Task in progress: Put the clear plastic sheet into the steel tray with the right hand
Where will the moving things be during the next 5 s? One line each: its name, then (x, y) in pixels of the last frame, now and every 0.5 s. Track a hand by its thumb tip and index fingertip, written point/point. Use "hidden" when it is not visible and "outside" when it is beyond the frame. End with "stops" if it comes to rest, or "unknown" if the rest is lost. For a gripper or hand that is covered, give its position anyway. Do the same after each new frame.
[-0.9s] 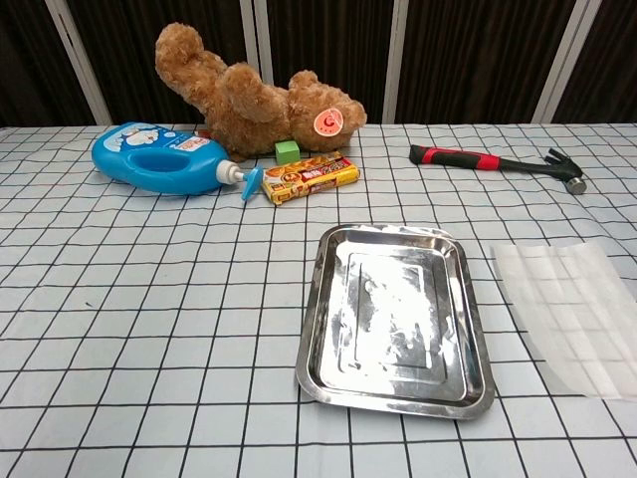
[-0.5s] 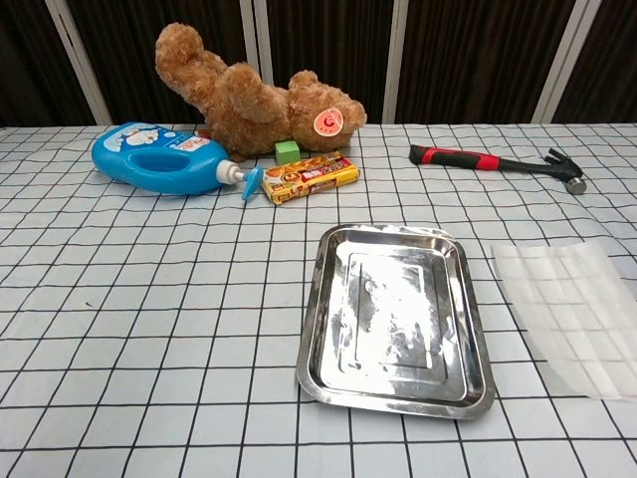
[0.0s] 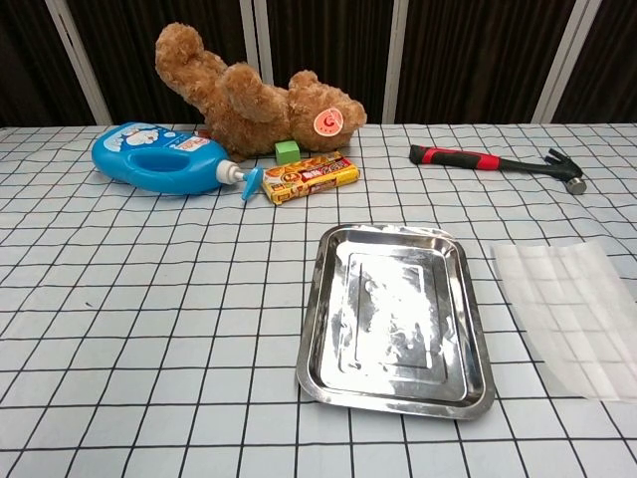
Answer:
clear plastic sheet: (581, 317) (581, 317) (581, 317) (581, 317) (581, 317) (581, 317) (579, 315) (569, 308) (555, 297) (546, 287) (533, 261)
right robot hand: outside outside outside outside outside outside outside outside outside (613, 342)/(613, 332) (580, 272)/(582, 263)

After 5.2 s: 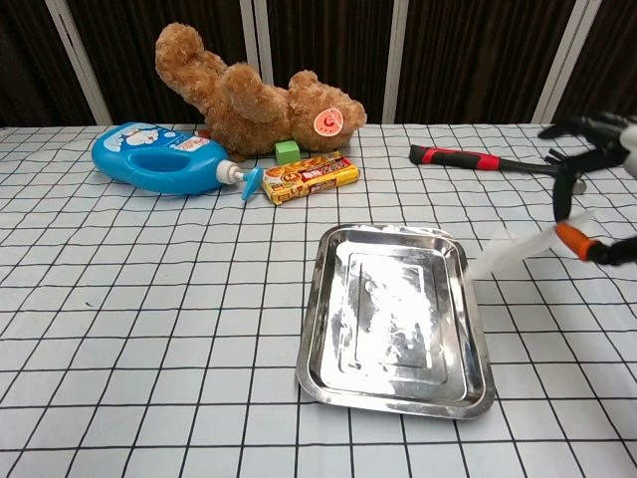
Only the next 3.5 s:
clear plastic sheet: (524, 245) (439, 185) (394, 288) (386, 292) (379, 306) (388, 304) (388, 315) (388, 315)
right robot hand: (558, 228)/(561, 219) (459, 139)/(461, 129) (450, 279)/(452, 270) (427, 306)/(427, 298) (432, 324)/(432, 316) (448, 322)/(448, 314) (445, 334)/(407, 282) (540, 289)/(488, 208)

